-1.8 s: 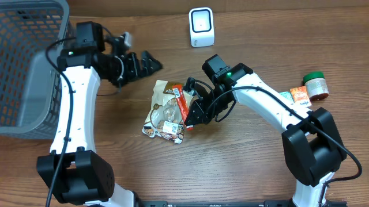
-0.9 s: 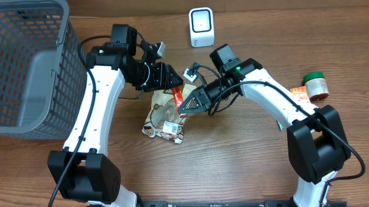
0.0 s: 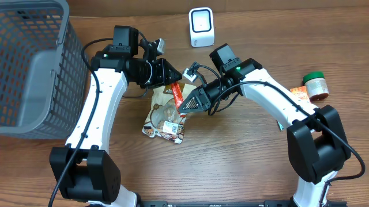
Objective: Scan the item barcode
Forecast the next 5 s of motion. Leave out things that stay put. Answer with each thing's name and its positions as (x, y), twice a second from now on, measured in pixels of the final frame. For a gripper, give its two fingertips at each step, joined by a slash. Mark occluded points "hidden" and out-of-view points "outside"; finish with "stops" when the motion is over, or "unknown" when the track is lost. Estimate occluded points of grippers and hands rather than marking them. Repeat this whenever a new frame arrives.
red stick packet: (177, 95) (178, 93) (180, 90) (182, 85) (182, 84) (182, 83) (180, 83) (180, 85) (179, 87) (184, 93) (182, 89)
robot's left gripper: (176, 78)/(180, 77) (178, 81)/(178, 81) (179, 77)/(180, 77) (181, 74)/(181, 73) (182, 72)/(182, 72) (181, 71)/(181, 71) (179, 71)/(179, 71) (179, 71)/(179, 71) (173, 73)/(174, 73) (156, 71)/(172, 64) (163, 78)/(177, 73)
robot's right gripper: (180, 111)/(180, 111) (180, 111)/(181, 110) (182, 106)/(185, 103) (190, 97)/(189, 96) (189, 99)/(189, 98) (188, 101)/(188, 100) (188, 101)/(188, 100) (182, 107)/(182, 106) (183, 107)/(183, 107) (190, 111)/(190, 111) (186, 108)/(186, 108)

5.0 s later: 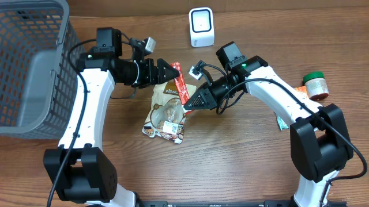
red stick packet: (182, 89) (180, 90) (178, 92) (178, 88) (177, 82) (177, 77) (176, 74) stops
robot's left gripper: (163, 78)/(177, 73) (175, 77)/(181, 76) (180, 76)/(180, 76) (182, 71)/(182, 71) (179, 62)/(179, 62) (180, 61)/(180, 61) (179, 57)/(179, 57) (178, 56)/(178, 56) (177, 57)/(177, 57) (175, 58)/(175, 58) (173, 58)/(173, 58)
robot's right gripper: (186, 108)/(186, 108) (182, 111)/(182, 111) (180, 112)/(180, 111) (184, 104)/(184, 102) (184, 102)/(183, 101) (183, 99)/(181, 97) (180, 95)/(179, 95) stops

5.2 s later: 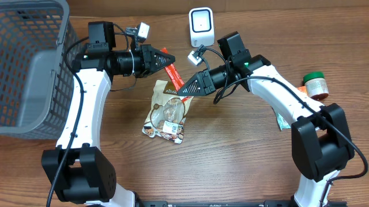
red stick packet: (175, 75) (177, 78) (186, 71) (200, 38) (202, 19) (204, 13) (206, 23) (207, 23) (209, 19) (211, 13) (228, 19)
robot's left gripper: (173, 59)/(173, 59) (158, 60)/(171, 51) (121, 61)/(140, 49) (105, 66)/(128, 53) stops
robot's right gripper: (180, 94)/(180, 94) (182, 98)/(182, 98) (194, 87)/(194, 87) (217, 51)/(217, 51) (224, 9)/(224, 9) (224, 26)/(224, 26) (226, 30)/(226, 30) (226, 30)/(226, 30) (228, 32)/(228, 32) (224, 24)/(224, 24) (237, 22)/(237, 22)

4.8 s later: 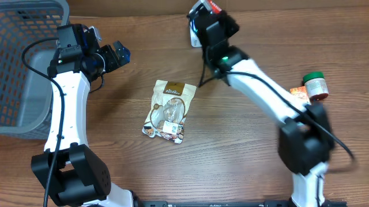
red stick packet: (213, 5) (251, 40) (268, 67) (279, 91) (287, 106) (287, 107) stops
robot's left gripper: (104, 66)/(127, 53) (104, 66)/(127, 53) (104, 66)/(127, 53) (104, 66)/(127, 53) (104, 66)/(127, 53) (104, 66)/(127, 53) (104, 66)/(127, 53) (104, 66)/(127, 53) (104, 66)/(127, 53) (104, 63)/(127, 51) (136, 81)/(136, 81)
robot's right gripper: (225, 15)/(225, 15) (262, 65)/(263, 65) (276, 103)/(276, 103) (284, 114)/(285, 114) (287, 118)/(287, 118) (283, 119)/(293, 118) (260, 103)/(274, 104) (207, 97)/(219, 98) (170, 116)/(188, 111) (172, 117)/(198, 110) (191, 106)/(218, 104)

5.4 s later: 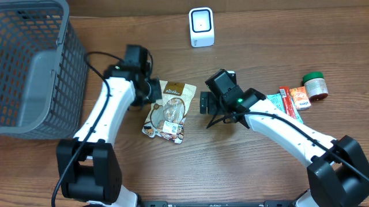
beige and brown snack pouch: (169, 112) (169, 112) (169, 112) (169, 112) (179, 114) (192, 116) (196, 117) (198, 116) (201, 115) (204, 114) (205, 113)
robot's left gripper: (153, 98)/(153, 98) (159, 113)/(159, 113) (166, 108)/(166, 108) (152, 106)/(152, 106) (169, 110)/(169, 110) (192, 108)/(192, 108) (168, 97)/(183, 96) (161, 129)/(182, 125) (176, 124)/(188, 121) stops
robot's right gripper: (204, 103)/(231, 104) (213, 102)/(240, 104) (213, 105)/(240, 106) (212, 105)/(239, 107) (212, 105)/(239, 107) (211, 106)/(238, 108) (207, 103)/(233, 100) (210, 103)/(234, 98) (209, 103)/(234, 97) (210, 103)/(234, 97) (209, 106)/(233, 101)

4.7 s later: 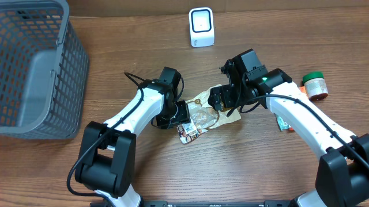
beige and brown snack pouch: (205, 113) (205, 113) (205, 112) (203, 112) (199, 113) (196, 114) (196, 109) (198, 93) (198, 74) (197, 72) (195, 67)
robot's left gripper: (175, 126)/(188, 122) (176, 125)/(189, 121) (180, 126)/(189, 123) (179, 126)/(189, 124) (179, 127)/(189, 124) (176, 127)/(194, 122) (169, 126)/(190, 120) (139, 89)/(161, 79) (95, 90)/(120, 75) (92, 85)/(118, 80) (94, 84)/(123, 83)
robot's right gripper: (210, 103)/(234, 97) (209, 107)/(233, 103) (211, 107)/(233, 105) (207, 110)/(228, 109) (196, 119)/(210, 118) (199, 119)/(206, 118) (201, 117)/(206, 116) (202, 105)/(207, 103) (210, 84)/(215, 81) (211, 82)/(216, 78) (209, 77)/(215, 72)

